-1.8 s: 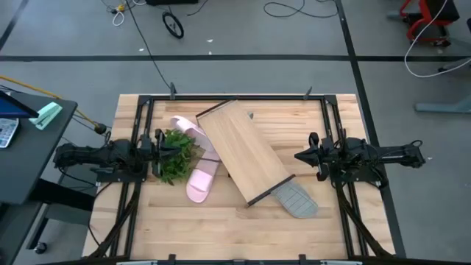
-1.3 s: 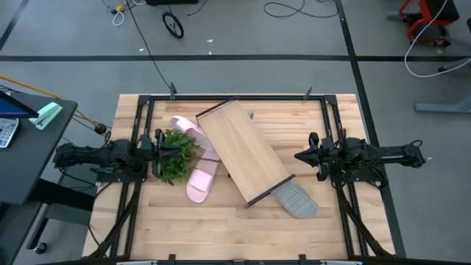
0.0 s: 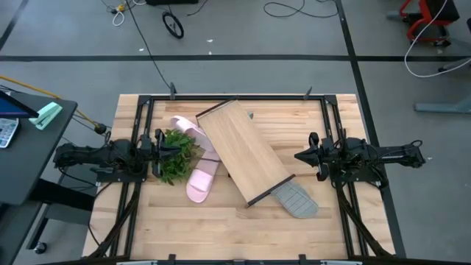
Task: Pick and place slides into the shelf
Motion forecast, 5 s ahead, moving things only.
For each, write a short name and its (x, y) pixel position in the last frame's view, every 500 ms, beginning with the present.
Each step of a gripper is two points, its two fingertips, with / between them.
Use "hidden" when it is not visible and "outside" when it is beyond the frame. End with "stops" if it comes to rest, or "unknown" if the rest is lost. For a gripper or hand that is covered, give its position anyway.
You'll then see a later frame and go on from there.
robot's left gripper: (182, 149)/(182, 150) (182, 149)/(182, 151) (182, 149)/(182, 150) (182, 149)/(182, 150) (182, 149)/(182, 151) (182, 149)/(182, 150) (182, 149)/(182, 150) (182, 149)/(182, 151) (182, 148)/(182, 150) (180, 146)/(180, 148) (162, 133)/(162, 134)
robot's right gripper: (294, 156)/(294, 155) (294, 156)/(294, 155) (294, 156)/(294, 155) (294, 156)/(294, 155) (294, 156)/(294, 155) (294, 156)/(294, 155) (294, 156)/(294, 155) (294, 156)/(294, 156) (294, 156)/(294, 156) (295, 154)/(295, 153) (319, 149)/(319, 148)

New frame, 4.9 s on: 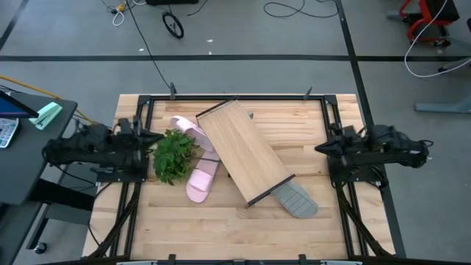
robot's left gripper: (164, 135)/(164, 136) (164, 129)/(164, 130) (169, 128)/(170, 129) (171, 128)/(171, 128) (171, 128)/(171, 128) (168, 127)/(169, 128) (173, 126)/(174, 127) (177, 119)/(178, 120) stops
robot's right gripper: (315, 149)/(315, 148) (338, 151)/(338, 151) (337, 161)/(337, 160) (327, 164)/(327, 164) (329, 170)/(329, 169) (328, 173)/(328, 170) (326, 182)/(327, 176) (322, 193)/(324, 186) (323, 213)/(326, 206) (318, 211)/(324, 201) (311, 207)/(319, 194)

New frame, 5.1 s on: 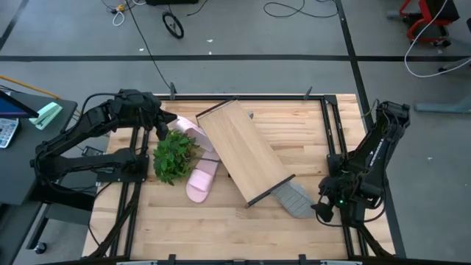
grey slide sandal: (289, 195) (289, 195) (294, 199) (299, 203) (318, 217) (334, 204) (321, 177) (282, 152) (254, 132) (238, 118) (234, 116)
robot's left gripper: (177, 116)/(177, 117) (177, 117)/(178, 118) (177, 118)/(178, 119) (177, 118)/(178, 119) (177, 118)/(178, 119) (181, 126)/(181, 127) (187, 115)/(187, 117) (197, 116)/(196, 118) stops
robot's right gripper: (311, 206)/(318, 194) (307, 207)/(315, 195) (306, 211)/(310, 203) (317, 219)/(318, 218) (345, 235)/(345, 234) (375, 219)/(374, 218) (360, 192)/(359, 190) (313, 161)/(313, 159) (275, 102)/(275, 100) (265, 103)/(265, 102) (258, 104)/(257, 103)

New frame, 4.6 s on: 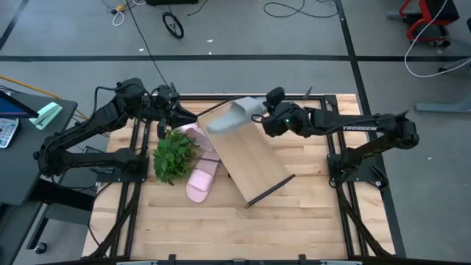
robot's right gripper: (263, 105)/(263, 104) (257, 103)/(257, 102) (252, 102)/(252, 101) (252, 102)/(252, 101) (254, 101)/(254, 99) (253, 104)/(252, 102) (252, 106)/(252, 104) (253, 110)/(251, 103) (255, 112)/(253, 103) (261, 110)/(260, 100) (276, 112)/(278, 101)

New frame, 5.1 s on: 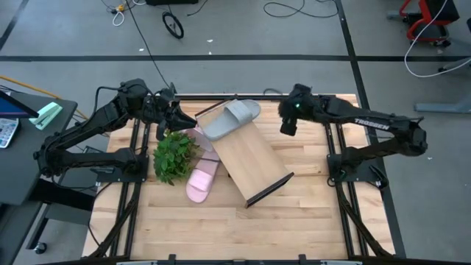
robot's left gripper: (197, 123)/(196, 126) (197, 121)/(196, 125) (199, 114)/(199, 118) (198, 112)/(199, 114) (197, 109)/(199, 111) (197, 109)/(198, 111) (197, 111)/(198, 113) (197, 111)/(198, 113) (198, 112)/(199, 114) (197, 113)/(199, 115) (197, 116)/(198, 118)
robot's right gripper: (279, 113)/(282, 103) (276, 118)/(281, 117) (275, 111)/(280, 111) (271, 106)/(275, 106) (265, 107)/(268, 106) (264, 105)/(265, 103) (266, 101)/(267, 99) (261, 104)/(262, 102) (260, 108)/(259, 103) (257, 115)/(255, 108) (255, 113)/(253, 104)

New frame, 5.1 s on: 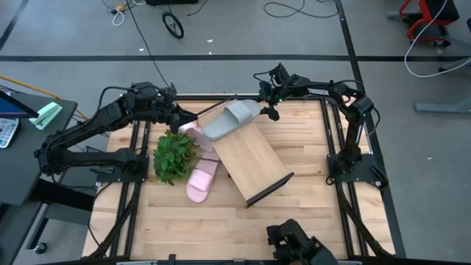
grey slide sandal: hidden hidden hidden hidden hidden hidden (242, 125) (260, 115) (277, 104) (277, 113) (277, 121)
robot's right gripper: (255, 114)/(252, 104) (253, 116)/(250, 107) (252, 119)/(249, 109) (250, 116)/(249, 108) (249, 116)/(248, 108) (248, 113)/(248, 112) (261, 111)/(261, 110) (281, 99)/(281, 98) (302, 91)/(302, 90) (322, 100)/(322, 99) (318, 97)/(318, 97)

